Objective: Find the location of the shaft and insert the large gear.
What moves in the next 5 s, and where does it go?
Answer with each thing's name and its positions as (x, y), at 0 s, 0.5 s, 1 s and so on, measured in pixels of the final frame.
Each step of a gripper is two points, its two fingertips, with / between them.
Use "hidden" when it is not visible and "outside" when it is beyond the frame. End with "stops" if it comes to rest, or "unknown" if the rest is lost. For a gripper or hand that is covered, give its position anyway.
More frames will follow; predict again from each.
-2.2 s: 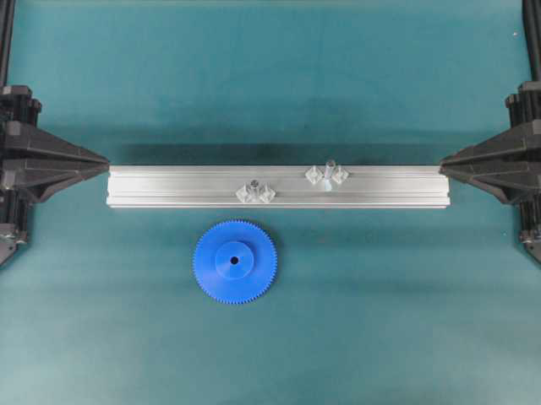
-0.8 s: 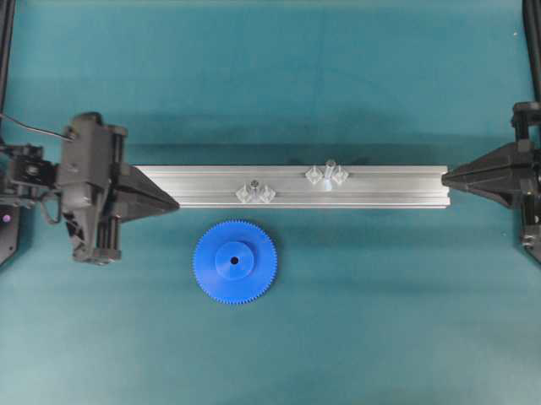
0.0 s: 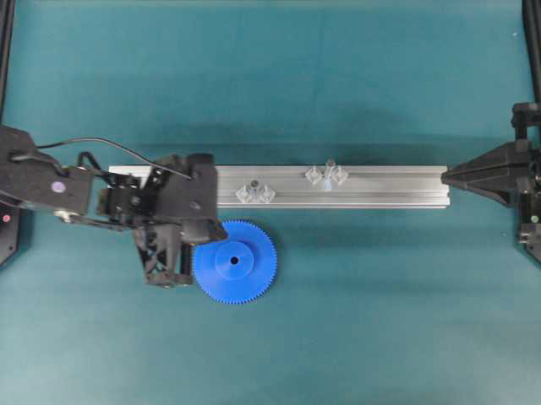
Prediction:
left gripper: (227, 234)/(227, 238) (238, 245)/(236, 252) (239, 243)/(234, 264) (240, 240)/(232, 275) (240, 238)/(232, 281) (240, 238)/(232, 281) (240, 240)/(232, 279) stops

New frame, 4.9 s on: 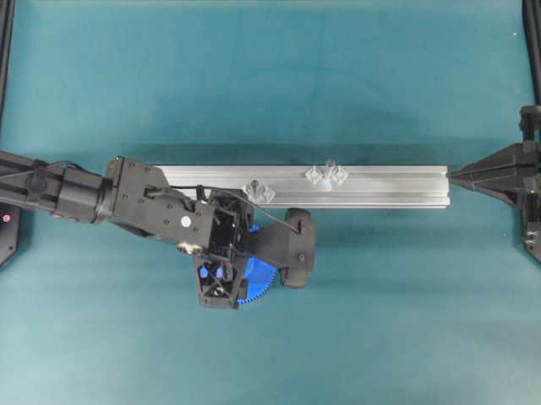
large blue gear: (235, 262) (235, 262) (235, 262) (235, 262) (235, 262) (235, 262) (235, 262) (239, 257) (250, 247) (273, 223) (295, 202)
left gripper: (238, 243)/(232, 278) (238, 243)/(231, 278) (238, 243)/(232, 278) (238, 243)/(232, 278) (238, 243)/(232, 278) (238, 244)/(232, 278) (238, 244)/(232, 278) (243, 240)/(236, 275) (253, 230)/(247, 265) (277, 205)/(270, 241) (298, 183)/(292, 220)

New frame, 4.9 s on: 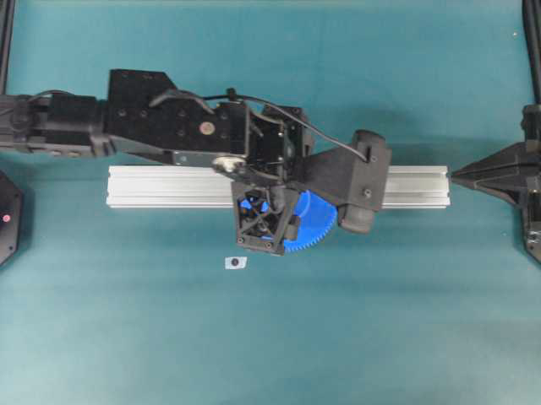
large blue gear: (291, 205) (308, 192) (326, 178) (336, 171) (336, 169) (334, 168) (332, 166) (331, 163) stops
left gripper: (294, 186)/(287, 224) (312, 173)/(305, 210) (329, 158)/(323, 197) (339, 151)/(332, 190) (339, 150)/(332, 188) (337, 149)/(330, 187) (335, 148)/(329, 185) (335, 144)/(328, 181) stops

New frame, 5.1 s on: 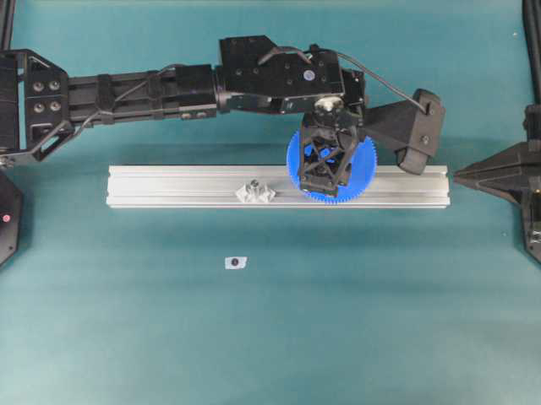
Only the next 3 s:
large blue gear: (331, 159) (331, 159) (331, 159) (329, 164) (328, 170) stops

